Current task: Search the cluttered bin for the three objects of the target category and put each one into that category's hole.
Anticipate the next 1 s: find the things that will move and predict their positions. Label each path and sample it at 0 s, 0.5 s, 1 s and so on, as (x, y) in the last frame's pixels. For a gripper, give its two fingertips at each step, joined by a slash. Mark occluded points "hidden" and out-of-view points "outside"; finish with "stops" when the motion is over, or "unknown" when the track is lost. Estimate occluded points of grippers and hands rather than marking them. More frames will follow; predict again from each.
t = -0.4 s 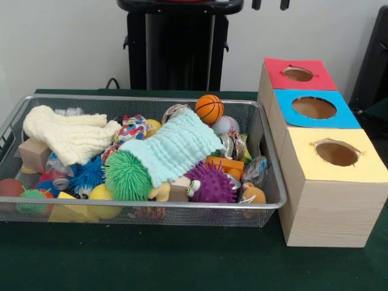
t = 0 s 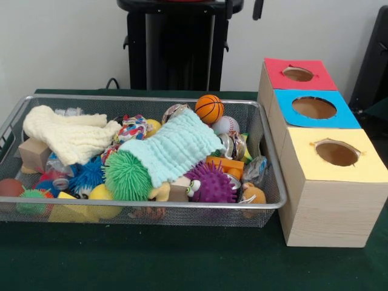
gripper: (248, 19)/(227, 18) (231, 33)/(210, 32) (223, 47)/(203, 46)

